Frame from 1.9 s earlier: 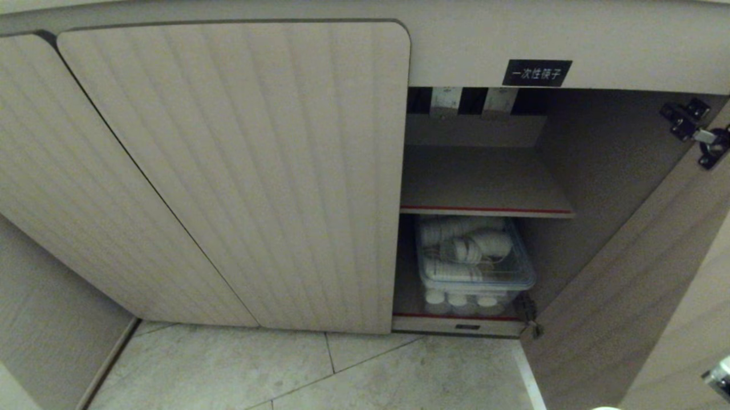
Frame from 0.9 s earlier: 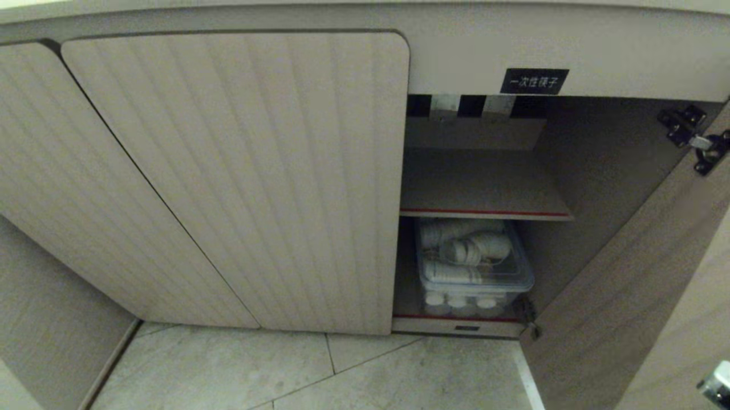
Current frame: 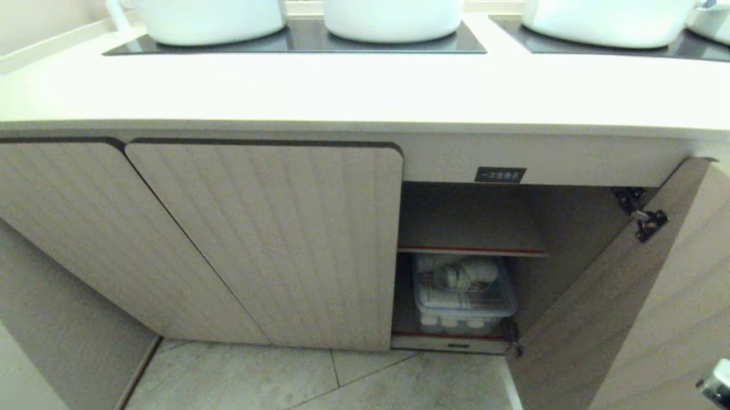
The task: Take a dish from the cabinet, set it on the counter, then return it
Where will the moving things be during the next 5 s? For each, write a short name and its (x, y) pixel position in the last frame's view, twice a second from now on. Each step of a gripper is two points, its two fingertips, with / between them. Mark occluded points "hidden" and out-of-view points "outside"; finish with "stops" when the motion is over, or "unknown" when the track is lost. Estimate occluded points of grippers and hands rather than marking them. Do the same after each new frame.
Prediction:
small white bowl: hidden hidden hidden hidden (606, 406) (608, 405) (608, 405) (608, 403) (607, 398) (606, 392) (586, 338)
robot's right gripper: outside outside outside outside outside outside outside outside outside (635, 404)/(638, 401) (609, 333)/(612, 332)

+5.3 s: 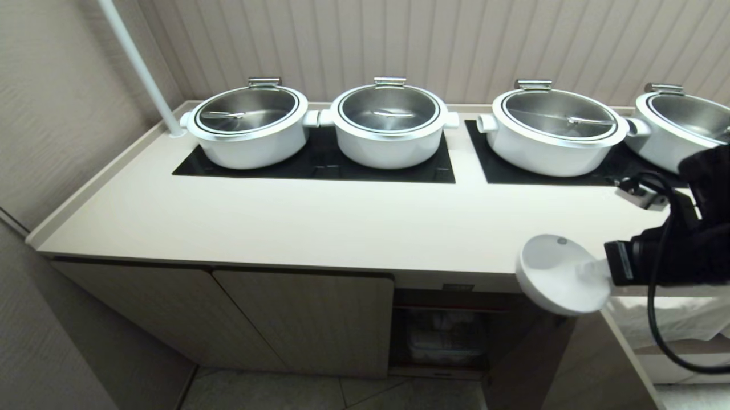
small white bowl: (562, 274) (520, 209) (499, 213) (493, 217) (492, 220) stops
robot's right gripper: (580, 271)/(584, 271) (538, 218)/(542, 220) (518, 219)/(521, 221) (513, 225)/(516, 226) (514, 226)/(517, 227) (512, 228)/(515, 229) (501, 227)/(521, 234) (494, 224)/(531, 236) (501, 210)/(547, 220) (509, 201)/(540, 203) (523, 176)/(525, 176)

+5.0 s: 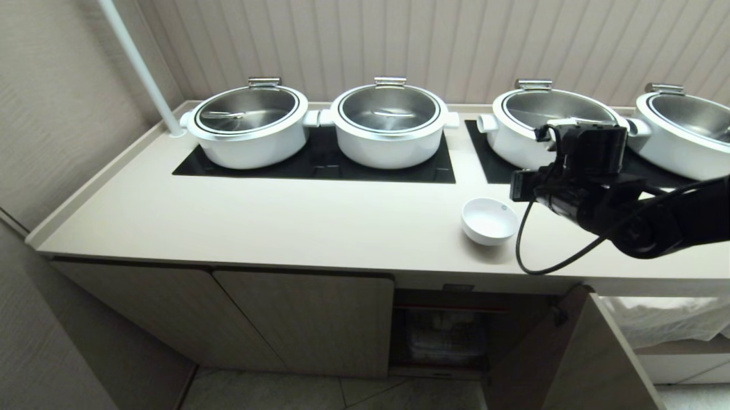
robot's right gripper: (523, 176)/(525, 176) (531, 178)/(533, 178) (541, 186)/(543, 186) (552, 202)/(554, 202) (600, 273)/(603, 272) (670, 344)/(673, 343) outside outside outside stops

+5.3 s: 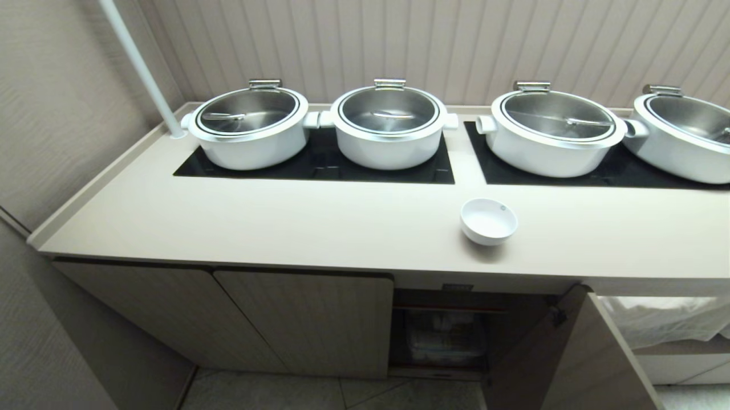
robot's right gripper: outside outside outside outside outside outside outside (698, 299)/(700, 299) (573, 213)/(575, 213) (533, 189)/(534, 189) (541, 210)/(542, 210)

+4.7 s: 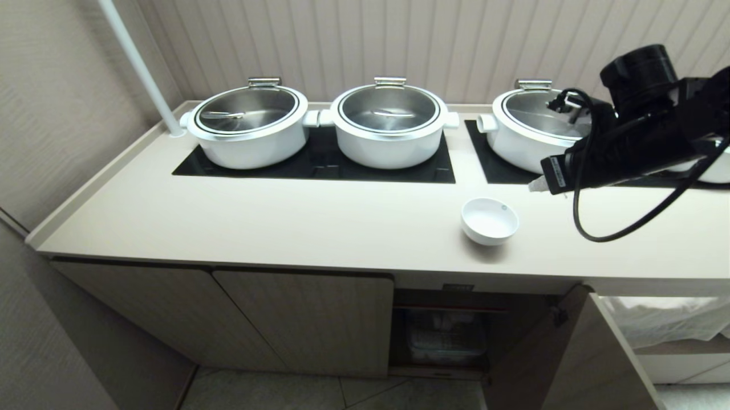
robot's right gripper: (533, 188)/(534, 188) (539, 219)/(553, 217) (525, 225)/(561, 221) (508, 218)/(550, 214) (496, 222)/(539, 218) (492, 225)/(535, 221) (489, 229)/(532, 224) stops

